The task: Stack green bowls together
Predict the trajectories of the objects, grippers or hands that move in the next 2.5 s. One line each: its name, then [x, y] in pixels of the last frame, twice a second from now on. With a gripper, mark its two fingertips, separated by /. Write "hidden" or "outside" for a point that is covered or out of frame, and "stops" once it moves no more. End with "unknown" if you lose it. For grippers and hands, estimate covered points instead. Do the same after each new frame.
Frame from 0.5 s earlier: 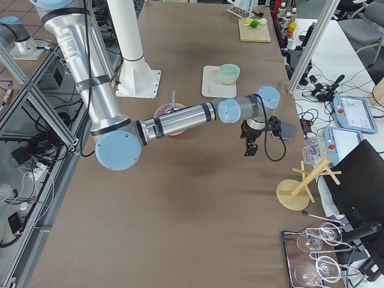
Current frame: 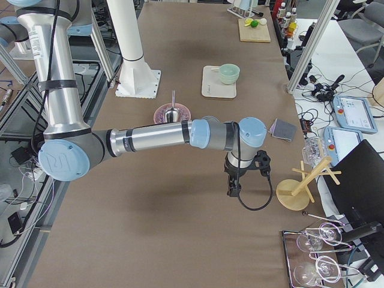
robot's right gripper: [227, 172]/[230, 192] [216, 182]/[218, 204] [212, 186]/[212, 208] [212, 185]/[212, 207] stops

